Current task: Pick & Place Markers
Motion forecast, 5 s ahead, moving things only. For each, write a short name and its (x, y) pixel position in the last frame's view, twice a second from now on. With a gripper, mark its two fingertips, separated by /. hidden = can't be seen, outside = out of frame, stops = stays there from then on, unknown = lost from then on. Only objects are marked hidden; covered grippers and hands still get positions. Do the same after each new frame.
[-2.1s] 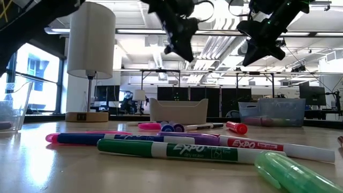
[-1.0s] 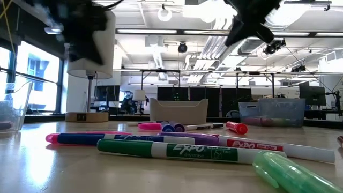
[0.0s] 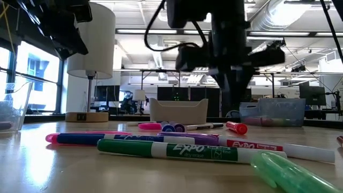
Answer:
red-pink highlighter: (236, 128) (236, 128) (231, 127) (236, 113) (249, 69) (259, 88) (272, 112) (277, 115) stops
red Expo marker: hidden (250, 128) (263, 128) (286, 129) (309, 130) (332, 131) (342, 130) hidden hidden hidden hidden
robot's left gripper: (87, 50)/(87, 50) (86, 50)/(86, 50) (87, 51)/(87, 51) (87, 52)/(87, 52) (92, 51)/(92, 51) (105, 41)/(105, 41) (106, 49)/(106, 48) (109, 51)/(110, 45) (153, 60)/(157, 55) (200, 88)/(207, 85) (210, 108)/(217, 106)
robot's right gripper: (234, 109)/(236, 109) (228, 128)/(242, 127) (228, 136)/(238, 135) (244, 117)/(250, 117) (259, 64)/(263, 64) (266, 93)/(269, 93) (270, 105)/(276, 103) (259, 77)/(270, 77) (248, 49)/(257, 53) (253, 41)/(260, 46) (257, 38)/(262, 44)

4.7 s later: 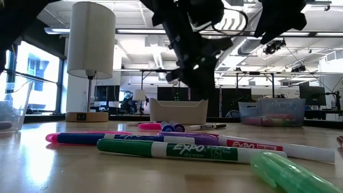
black Expo marker: (205, 127) (201, 127) (197, 127) (196, 126) (184, 110) (135, 68) (45, 57) (1, 88) hidden hidden hidden
red Expo marker: (263, 147) (263, 147) (263, 147) (265, 146) (270, 144) (278, 141) (283, 140) stops
blue highlighter: (167, 128) (167, 128) (164, 128) (145, 128) (114, 128) (89, 128) (72, 128) (82, 128) (84, 128) (85, 128) (76, 128)
purple highlighter: (176, 128) (176, 128) (173, 127) (155, 127) (134, 127) (119, 127) (116, 127) (128, 127) (137, 127) (146, 127) (158, 127)
robot's left gripper: (207, 99)/(214, 96) (206, 115)/(213, 114) (204, 134)/(211, 134) (202, 139)/(204, 139) (200, 102)/(202, 102) (157, 74)/(158, 73) (43, 57)/(44, 56) outside outside (3, 42)/(10, 37) (103, 29)/(103, 27)
robot's right gripper: (256, 39)/(261, 44) (257, 38)/(262, 44) (258, 39)/(262, 44) (256, 38)/(260, 43) (255, 38)/(260, 43) (252, 36)/(259, 42) (236, 31)/(244, 39) (224, 35)/(233, 43) (225, 35)/(234, 44) (228, 38)/(236, 46) (236, 76)/(242, 79)

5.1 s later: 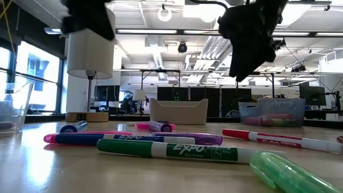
red Expo marker: hidden hidden hidden hidden hidden hidden (329, 130) (300, 133) (299, 133) (300, 133) (292, 73)
blue highlighter: (74, 128) (86, 128) (83, 128) (76, 128) (81, 128) (86, 128) (75, 128) (83, 128) (84, 128) (77, 128) (82, 128)
purple highlighter: (160, 127) (171, 127) (180, 127) (191, 127) (201, 127) (211, 127) (223, 127) (231, 127) (241, 127) (250, 127) (257, 127)
robot's left gripper: (114, 39)/(114, 39) (119, 72)/(119, 72) (104, 83)/(104, 83) (101, 86)/(101, 86) (106, 84)/(106, 84) (109, 83)/(109, 83) (110, 82)/(110, 82) (110, 82)/(110, 82) (113, 81)/(113, 81) (125, 76)/(125, 76) (161, 45)/(160, 32)
robot's right gripper: (232, 78)/(237, 82) (267, 99)/(280, 104) (332, 119)/outside outside outside outside outside (323, 151)/(333, 152) (325, 151)/(333, 151) (321, 141)/(324, 141) (265, 61)/(266, 63)

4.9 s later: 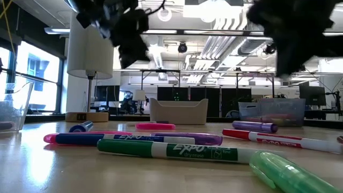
red Expo marker: (292, 73) hidden hidden hidden hidden (150, 24) hidden hidden hidden hidden hidden
purple highlighter: (255, 127) (263, 127) (270, 127) stops
robot's left gripper: (150, 59)/(150, 50) outside outside outside outside (158, 25)/(159, 22) (65, 43)/(68, 40) outside outside outside outside
robot's right gripper: (281, 80)/(283, 81) outside outside outside/(184, 1) outside/(185, 4) (195, 1)/(201, 14) (204, 23)/(209, 31) (203, 21)/(208, 30) (202, 20)/(208, 30) (205, 24)/(211, 33) (213, 33)/(218, 40)

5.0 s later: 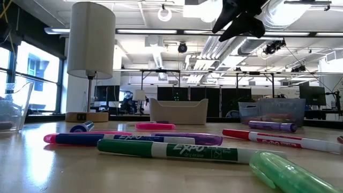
robot's left gripper: outside outside (57, 30)/(57, 30) (91, 41)/(91, 41) (80, 52)/(80, 52) (70, 48)/(70, 48) (70, 47)/(70, 47) (105, 19)/(103, 15) outside outside outside
robot's right gripper: (213, 33)/(218, 40) (215, 35)/(220, 42) (218, 36)/(221, 42) (209, 34)/(209, 34) (219, 67)/(219, 67) (242, 121)/(254, 118) (266, 168)/(269, 167) (218, 84)/(219, 85) outside outside outside

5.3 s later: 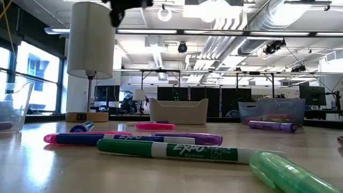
red Expo marker: (144, 3) (58, 24) (2, 43) hidden hidden hidden hidden hidden hidden hidden hidden
purple highlighter: (272, 127) (272, 127) (272, 127) (272, 127) (272, 127) (272, 127) (272, 127) (272, 127) (272, 127) (262, 102) (252, 78)
robot's left gripper: outside (60, 39)/(61, 37) outside outside outside (47, 37)/(47, 37) (109, 23)/(109, 23) (124, 25)/(124, 25) (124, 27)/(124, 27) (126, 27)/(126, 27) (131, 24)/(131, 24)
robot's right gripper: outside (163, 1)/(172, 11) (162, 8)/(170, 16) (161, 7)/(169, 16) (159, 4)/(166, 15) (180, 24)/(186, 30) (243, 80)/(243, 80) (251, 89)/(256, 88) (266, 131)/(275, 129) (272, 132)/(275, 131) (237, 67)/(239, 69)

